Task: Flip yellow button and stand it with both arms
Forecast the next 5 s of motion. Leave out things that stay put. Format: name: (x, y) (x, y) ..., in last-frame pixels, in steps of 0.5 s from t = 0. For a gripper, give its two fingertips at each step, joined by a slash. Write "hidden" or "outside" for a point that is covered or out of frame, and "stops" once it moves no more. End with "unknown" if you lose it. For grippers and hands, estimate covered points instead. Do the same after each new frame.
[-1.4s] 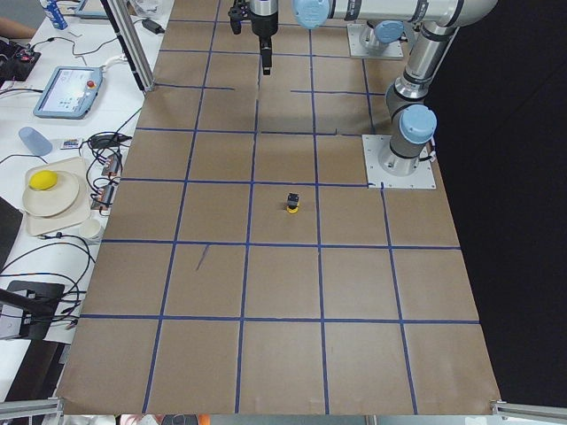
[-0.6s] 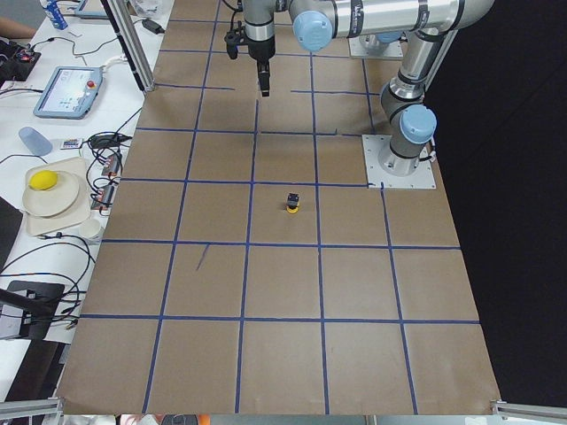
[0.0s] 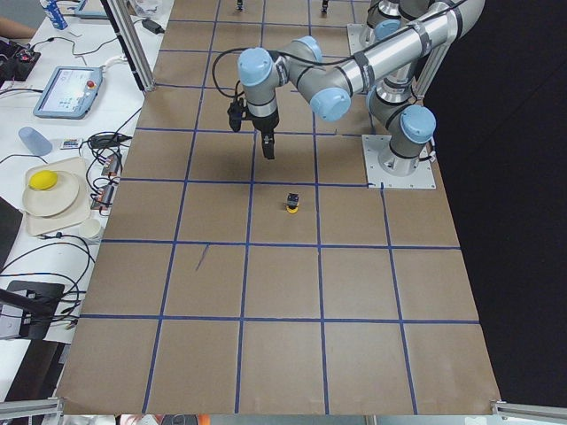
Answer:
yellow button with black body: (292, 203) (292, 203) (292, 203) (292, 202) (288, 191) (284, 180) hidden hidden hidden (281, 12) hidden
robot's left gripper: (272, 159)/(272, 136) (278, 194)/(282, 172) (284, 204)/(291, 183) (288, 208)/(294, 189) (291, 205)/(294, 195) (284, 187)/(286, 179) (282, 139)/(284, 131) (279, 91)/(281, 82) (281, 60)/(282, 51) (283, 30)/(285, 22) (288, 14)/(290, 7)

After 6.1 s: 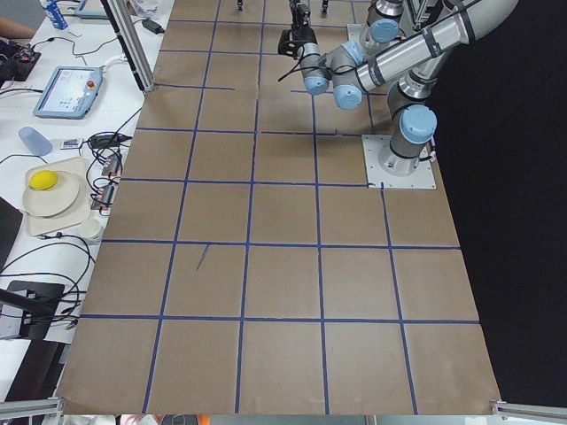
robot's left gripper: (293, 8)/(295, 0) (292, 7)/outside (292, 6)/outside (292, 6)/outside (292, 9)/outside (282, 14)/outside (273, 29)/(273, 3) (276, 60)/(274, 33) (271, 99)/(269, 75) (274, 104)/(274, 84) (268, 89)/(268, 70)

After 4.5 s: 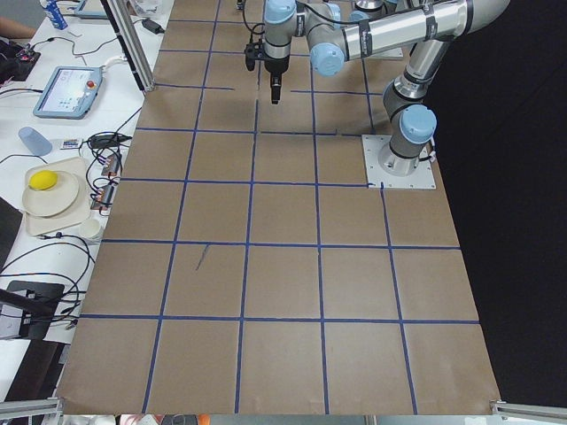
robot's left gripper: (274, 104)/(274, 84) (268, 89)/(268, 70) (266, 88)/(266, 69) (265, 85)/(265, 66) (265, 85)/(264, 66) (265, 85)/(264, 66) (265, 85)/(264, 66) (265, 84)/(263, 65) stops

